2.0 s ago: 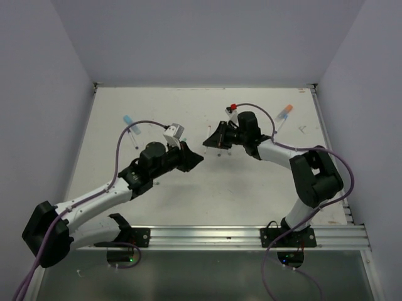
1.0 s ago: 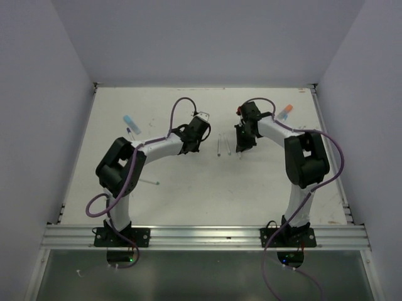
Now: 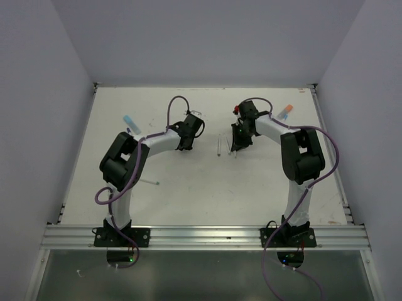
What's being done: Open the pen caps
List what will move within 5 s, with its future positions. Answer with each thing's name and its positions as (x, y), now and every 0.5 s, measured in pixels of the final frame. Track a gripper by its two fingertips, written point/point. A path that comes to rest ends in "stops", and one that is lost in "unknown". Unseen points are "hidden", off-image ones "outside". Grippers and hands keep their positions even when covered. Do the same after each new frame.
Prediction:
white pen with blue end: (281, 125) (281, 125) (281, 125) hidden hidden (278, 126) (271, 144) (228, 156) (216, 167) (213, 168) (211, 168)
small blue pen cap: (285, 118) (285, 118) (285, 118) hidden hidden hidden hidden (224, 143) (211, 155) hidden hidden
robot's left gripper: (180, 143)/(185, 144) (179, 136)/(187, 138) (179, 130)/(192, 133) (184, 142)/(196, 145) (186, 145)/(198, 148) (185, 147)/(197, 150) (186, 149)/(198, 153) (201, 152)/(210, 153) (204, 154)/(211, 153) (207, 155)/(212, 154) (211, 154)/(211, 154)
robot's right gripper: (233, 150)/(235, 150) (230, 150)/(235, 150) (241, 138)/(251, 138) (264, 130)/(278, 134) (270, 129)/(281, 133) (274, 127)/(277, 129) (276, 148)/(278, 149) (228, 162)/(230, 162) (218, 173)/(219, 172) (214, 173)/(216, 172) (212, 173)/(214, 172)

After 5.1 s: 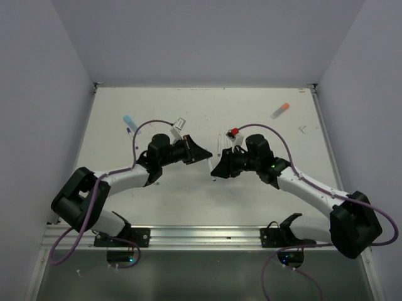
white pen with blue end: (210, 167) (208, 167) (206, 168) (205, 168) (204, 169) hidden (242, 149) (242, 150) (240, 148) (236, 147) (234, 147)
small blue pen cap: hidden hidden hidden hidden hidden (186, 139) hidden hidden hidden hidden (165, 137)
robot's left gripper: (210, 154)/(211, 154) (209, 154)/(210, 154) (207, 153)/(209, 153) (205, 153)/(209, 152) (205, 153)/(206, 153) (197, 138)/(198, 138) (177, 136)/(177, 136) (165, 142)/(166, 141) (165, 144)/(170, 144) (164, 139)/(171, 138) (167, 139)/(177, 138)
robot's right gripper: (211, 173)/(215, 171) (204, 171)/(204, 171) (198, 172)/(200, 171) (200, 172)/(201, 172) (200, 173)/(201, 173) (215, 163)/(217, 162) (237, 155)/(240, 154) (242, 153)/(244, 153) (237, 150)/(240, 150) (234, 146)/(242, 147) (256, 120)/(267, 125)

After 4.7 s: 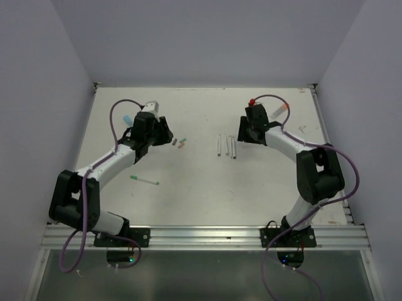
orange highlighter body: (278, 112) hidden hidden hidden (270, 119) (247, 140) (213, 167) (205, 174) (206, 174) (204, 172) hidden
orange highlighter cap: (285, 107) hidden hidden hidden hidden hidden (210, 159) (202, 167) (203, 165) (202, 162) (200, 160)
robot's left gripper: (163, 136)/(172, 135) (174, 144)/(184, 144) (179, 146)/(189, 146) (179, 147)/(189, 148) (178, 146)/(188, 146) (182, 153)/(191, 152) (195, 162)/(202, 160) (200, 164)/(205, 161) (202, 164)/(206, 162) stops
robot's right gripper: (240, 138)/(250, 139) (262, 118)/(276, 125) (263, 112)/(276, 120) (272, 111)/(282, 118) (276, 115)/(278, 116) (244, 137)/(248, 137) (212, 174)/(215, 173) (205, 178)/(208, 177) (204, 177)/(208, 176) (203, 177)/(207, 176) (201, 178)/(206, 175)

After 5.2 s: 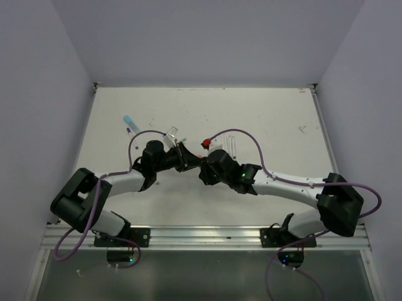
orange highlighter body: hidden hidden (209, 171) (246, 159) hidden hidden hidden (242, 166) stops
orange highlighter cap: (200, 159) (192, 146) (188, 138) hidden hidden hidden (182, 162) stops
robot's left gripper: (203, 162)/(205, 161) (200, 151)/(201, 149) (183, 143)/(185, 142) (176, 159)/(179, 158) (177, 163)/(179, 162) (176, 162)/(182, 160) (168, 158)/(178, 155) (158, 134)/(172, 130) (128, 119)/(140, 111) (122, 115)/(133, 108) (122, 119)/(133, 113)
robot's right gripper: (201, 175)/(205, 174) (204, 166)/(208, 164) (213, 170)/(217, 169) (244, 160)/(249, 160) (241, 165)/(246, 165) (240, 165)/(245, 165) (239, 165)/(244, 165) (236, 164)/(248, 164) (239, 160)/(252, 159) (236, 163)/(249, 162) (235, 163)/(248, 162)

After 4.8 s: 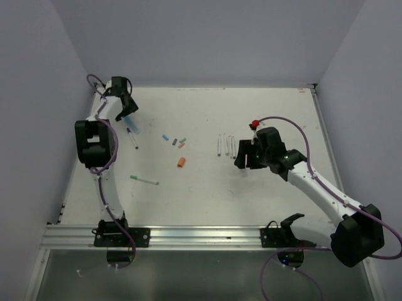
light blue highlighter body: (133, 127) (133, 127) (133, 127) (145, 121) (163, 136) (180, 154) (180, 159) (182, 162) (186, 164) (188, 165) (188, 168)
light blue highlighter cap: (128, 119) (128, 119) (129, 119) (143, 114) (162, 127) (180, 143) (180, 149) (181, 152) (183, 154) (185, 156) (185, 158)
robot's left gripper: (121, 118)/(132, 112) (123, 121)/(132, 116) (127, 119)/(130, 117) (138, 117)/(141, 115) (167, 112)/(170, 111) (178, 139)/(182, 138) (180, 146)/(183, 145) (179, 150)/(182, 149) (179, 151)/(182, 150) (181, 151)/(186, 150) (179, 155)/(188, 157)
robot's right gripper: (235, 163)/(248, 162) (235, 163)/(248, 162) (235, 163)/(248, 163) (232, 158)/(252, 157) (220, 154)/(235, 155) (186, 169)/(202, 165) (176, 171)/(190, 167) (179, 167)/(181, 167) (184, 168)/(187, 167) (186, 170)/(189, 168) (189, 177)/(191, 176)

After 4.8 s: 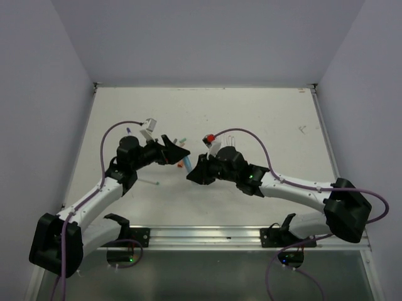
light blue highlighter body: (189, 167) (187, 169) (183, 169) (181, 170) (180, 171) (179, 171) (177, 168) (176, 165) (182, 168) (193, 177) (247, 150)
light blue highlighter cap: (186, 157) (183, 159) (179, 158) (177, 160) (176, 161) (175, 161) (175, 158) (174, 155) (177, 157) (173, 154) (170, 162)
robot's left gripper: (177, 151)/(189, 151) (184, 161)/(187, 164) (184, 162)/(185, 163) (178, 158)/(179, 159) (177, 157)/(178, 159) (178, 159)/(178, 159) (178, 159)/(178, 159) (177, 151)/(178, 150) (178, 154)/(179, 154) (172, 148)/(174, 147) (170, 159)/(172, 158)
robot's right gripper: (188, 176)/(190, 175) (184, 177)/(185, 176) (181, 177)/(182, 176) (178, 179)/(179, 179) (177, 179)/(178, 178) (176, 181)/(177, 180) (175, 180)/(176, 180) (173, 172)/(176, 171) (183, 176)/(185, 174) (191, 183)/(193, 181) (247, 156)/(250, 157)

